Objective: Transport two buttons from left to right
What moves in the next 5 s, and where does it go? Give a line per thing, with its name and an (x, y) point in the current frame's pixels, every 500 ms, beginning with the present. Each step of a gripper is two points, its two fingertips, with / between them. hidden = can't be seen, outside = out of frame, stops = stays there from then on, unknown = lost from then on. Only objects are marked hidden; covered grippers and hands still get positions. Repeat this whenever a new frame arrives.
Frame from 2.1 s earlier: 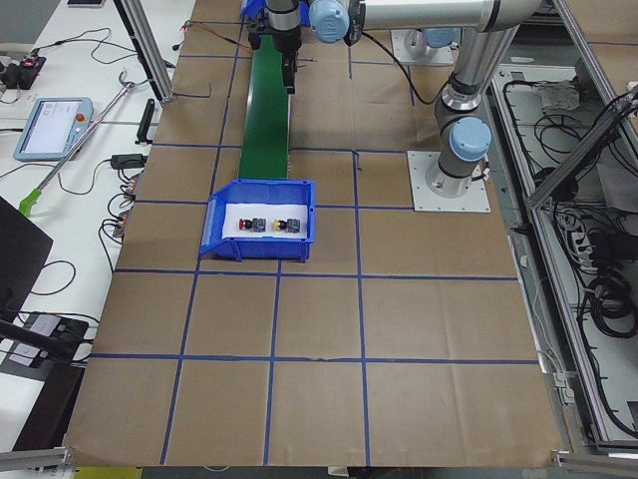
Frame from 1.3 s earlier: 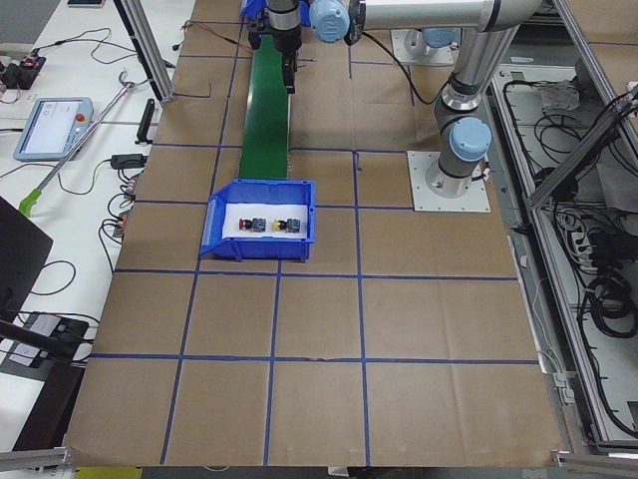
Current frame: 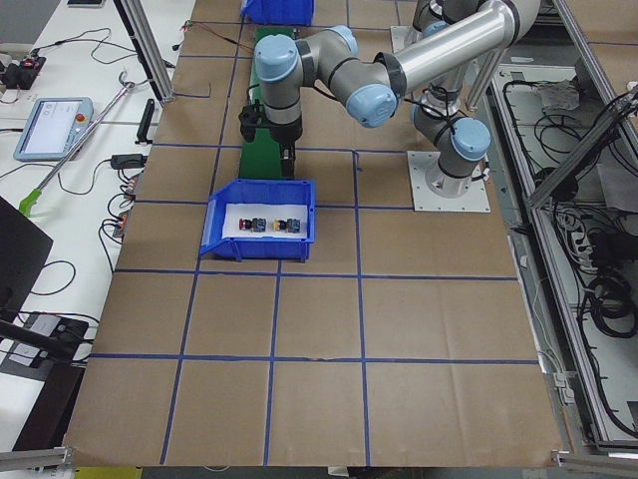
yellow push button: (287, 226) (287, 226) (287, 226) (287, 226) (287, 226) (287, 226) (287, 226) (275, 207) (260, 182) (246, 159) (248, 145)
robot's left gripper: (290, 177)/(291, 150) (285, 201)/(283, 174) (272, 215)/(272, 189) (274, 226)/(275, 202) (283, 234)/(284, 210) (287, 236)/(288, 215) (289, 233)/(290, 222) (280, 222)/(281, 211) (266, 204)/(267, 192) (250, 172)/(250, 161) (245, 139)/(245, 130)

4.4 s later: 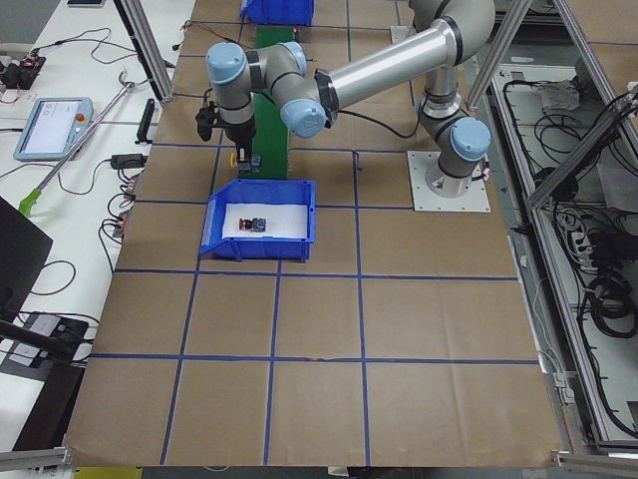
yellow push button: (246, 161) (248, 147) (249, 133) (254, 136) (259, 141) (260, 138) (261, 134) (261, 130) hidden hidden hidden
robot's left gripper: (252, 177)/(252, 165) (245, 140)/(244, 131) (257, 142)/(256, 133) (263, 148)/(262, 140) (263, 150)/(262, 136) (256, 134)/(254, 114) (252, 121)/(252, 100) (248, 154)/(248, 131) (250, 192)/(250, 166) (244, 212)/(244, 187) (246, 226)/(247, 201)

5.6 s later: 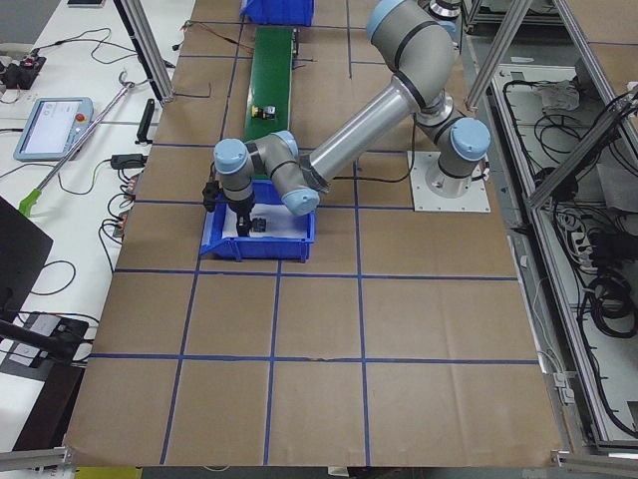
yellow push button: (263, 112) (263, 108) hidden hidden hidden (265, 91) hidden hidden hidden hidden hidden
red push button: (252, 225) (252, 224) (252, 217) (251, 204) (249, 177) (247, 145) (251, 135) (256, 139) (259, 146) stops
robot's left gripper: (247, 236)/(249, 212) (251, 234)/(252, 214) (256, 228)/(256, 218) (255, 218)/(255, 207) (251, 196)/(251, 185) (247, 153)/(247, 143) (255, 136)/(254, 128) (258, 146)/(257, 137) (262, 153)/(261, 145) (263, 158)/(262, 150) (261, 158)/(260, 146)

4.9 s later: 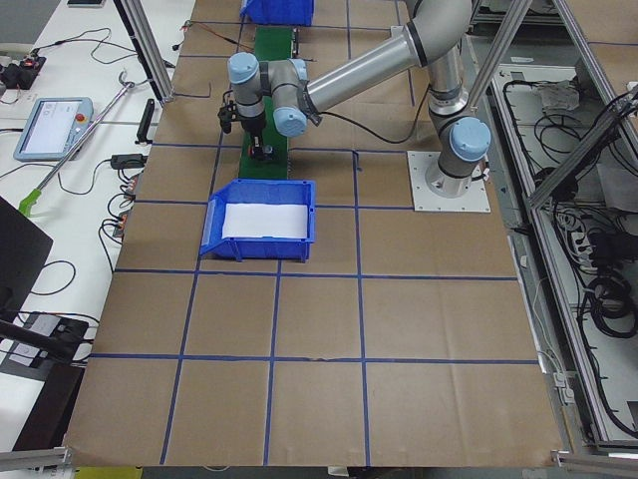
red push button: (261, 152) (261, 147) (262, 143) (262, 138) (262, 134) (262, 129) (263, 125) (263, 120) (264, 116) (264, 113) (264, 109)
robot's left gripper: (262, 158)/(261, 148) (255, 151)/(253, 131) (260, 126)/(258, 106) (279, 99)/(278, 79) (293, 91)/(291, 72) stops
robot's right gripper: outside (294, 3)/outside (286, 16)/(287, 2) (278, 28)/(280, 15) (274, 39)/(276, 27) (273, 52)/(275, 41) (272, 58)/(274, 48) (272, 52)/(272, 46) (260, 20)/(260, 13) outside outside

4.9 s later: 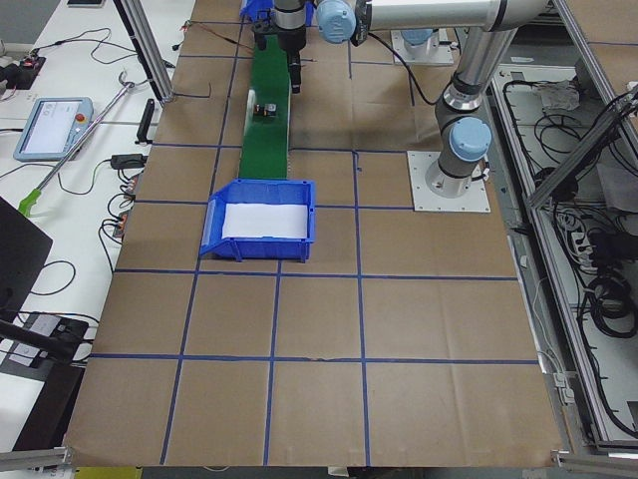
red push button: (264, 110) (265, 106) (265, 102) (265, 98) (266, 94) (266, 91) (266, 87) (266, 82) (267, 78) (267, 74) (268, 71)
robot's right gripper: outside outside (299, 4)/outside (301, 8)/(300, 3) (298, 5)/outside outside outside outside (266, 14)/(270, 1) (270, 20)/(274, 7) (270, 30)/(274, 19)

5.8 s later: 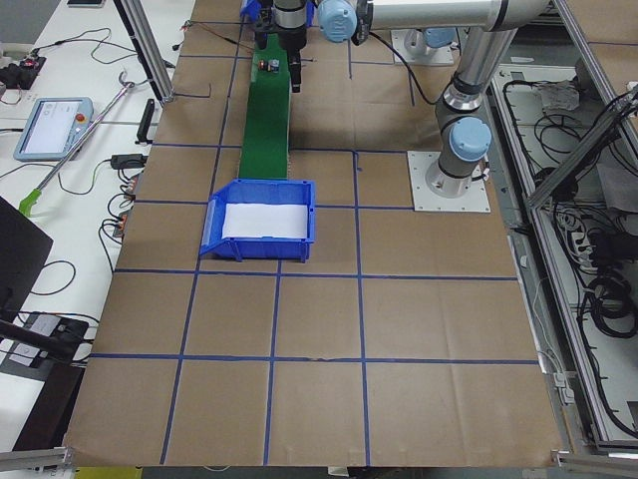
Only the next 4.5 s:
robot's right gripper: (266, 39)/(270, 27) (266, 44)/(270, 32) (269, 52)/(271, 40) (271, 58)/(274, 46) (272, 55)/(273, 49) (268, 23)/(269, 16) outside outside outside outside

